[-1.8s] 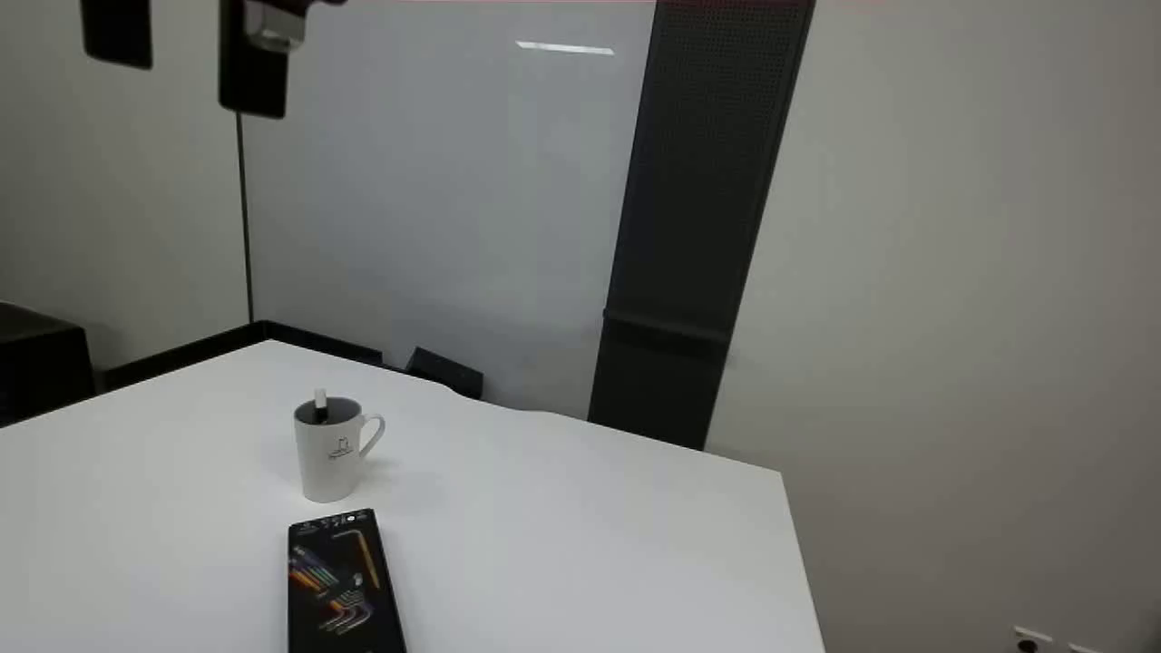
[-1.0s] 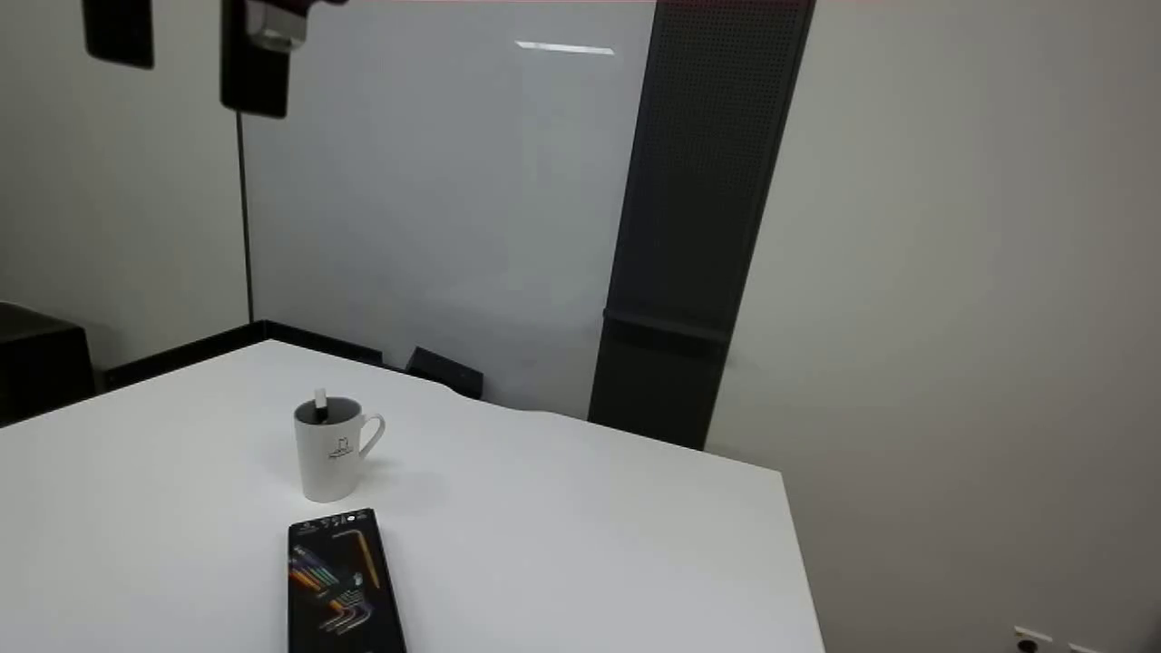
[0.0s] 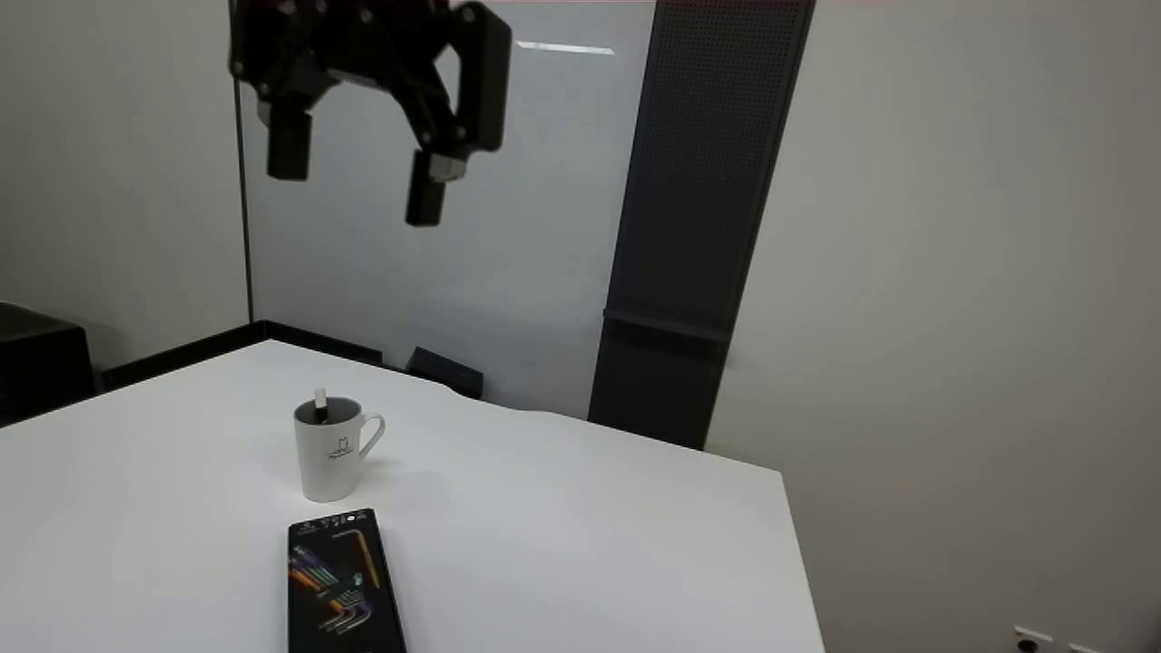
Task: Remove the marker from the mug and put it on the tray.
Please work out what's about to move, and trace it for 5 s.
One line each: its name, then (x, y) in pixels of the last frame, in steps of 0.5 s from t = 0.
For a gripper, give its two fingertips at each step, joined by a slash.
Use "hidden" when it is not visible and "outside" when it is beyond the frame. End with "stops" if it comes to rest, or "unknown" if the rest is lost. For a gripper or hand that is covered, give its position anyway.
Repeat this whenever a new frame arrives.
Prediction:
gripper: (418, 221)/(294, 180) (531, 297)/(435, 268) (507, 326)/(429, 302) (482, 301)/(406, 291) (456, 290)/(385, 293) (406, 282)/(336, 286) (385, 287)/(311, 290) (391, 292)/(318, 298) (392, 327)/(326, 340) (377, 342)/(313, 357) (358, 361)/(294, 376)

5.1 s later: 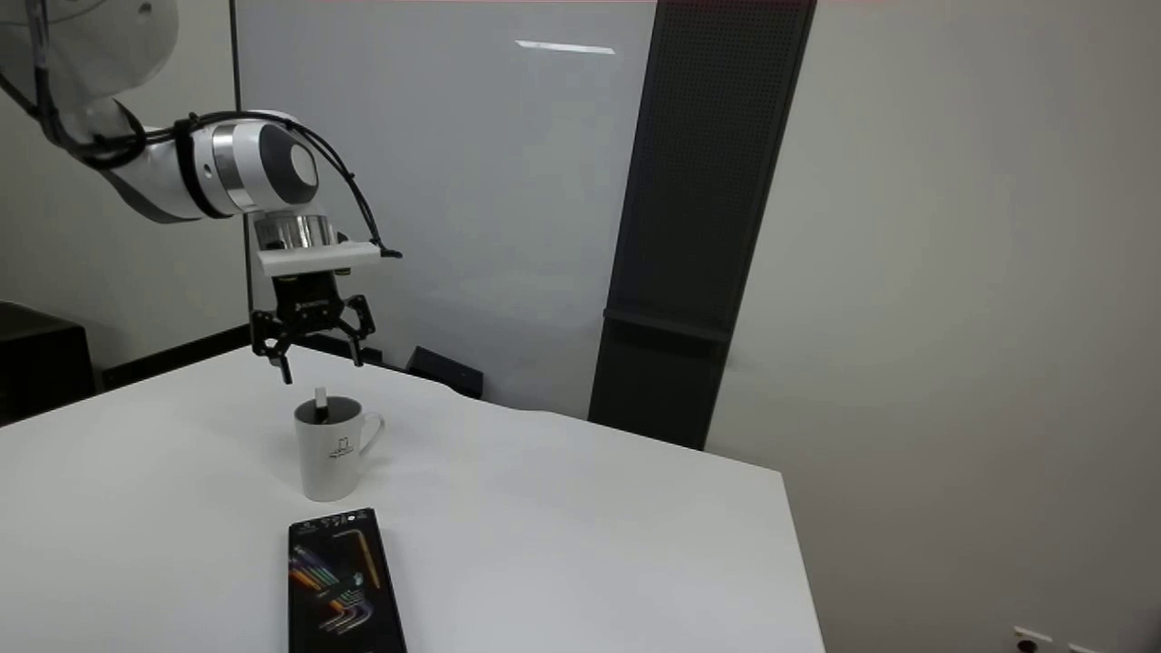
black and white marker: (326, 441) (326, 441) (326, 441) (329, 439) (336, 422) (346, 398) (358, 371) (369, 345) (383, 376) (380, 426) (360, 474)
gripper: (355, 367)/(290, 382) (355, 378)/(290, 393) (349, 386)/(299, 397) (333, 395)/(313, 399) (335, 388)/(316, 391) (350, 345)/(332, 348) (364, 308)/(345, 311) (370, 298)/(351, 300) (389, 330)/(368, 330) (389, 376)/(368, 377) (369, 422)/(347, 423)

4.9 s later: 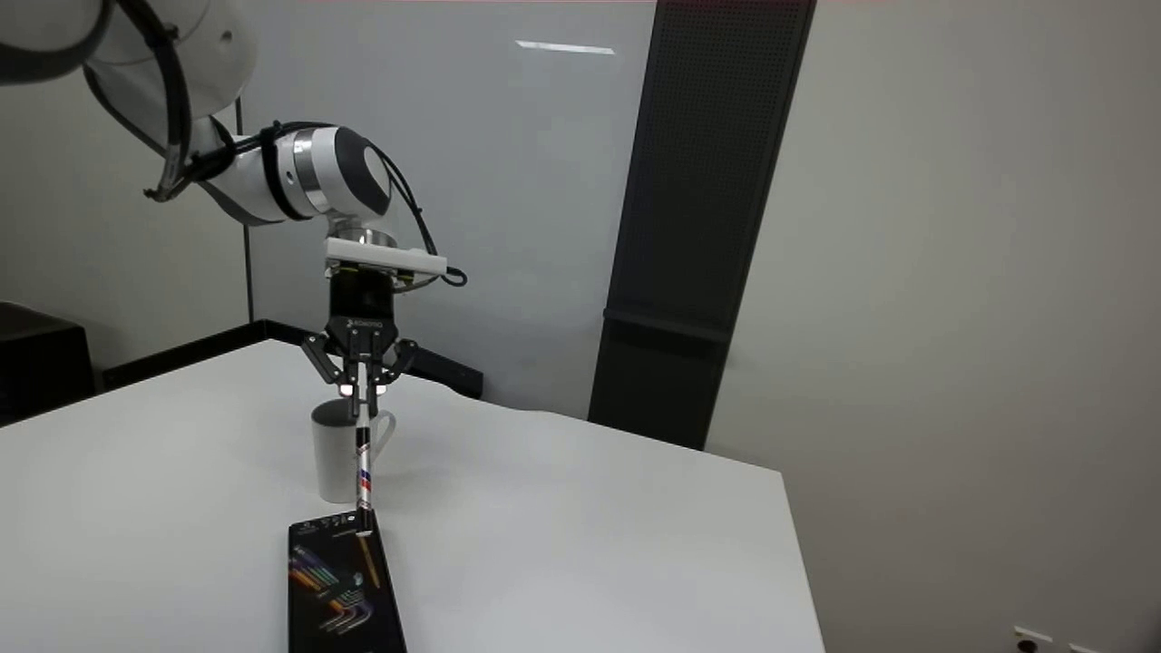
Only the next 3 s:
black and white marker: (363, 470) (344, 500) (325, 531) (334, 550) (343, 572) (343, 588) (343, 588)
gripper: (372, 416)/(351, 417) (349, 454)/(326, 455) (338, 471)/(314, 472) (344, 481)/(320, 483) (359, 486)/(313, 490) (384, 445)/(305, 452) (377, 376)/(295, 373)

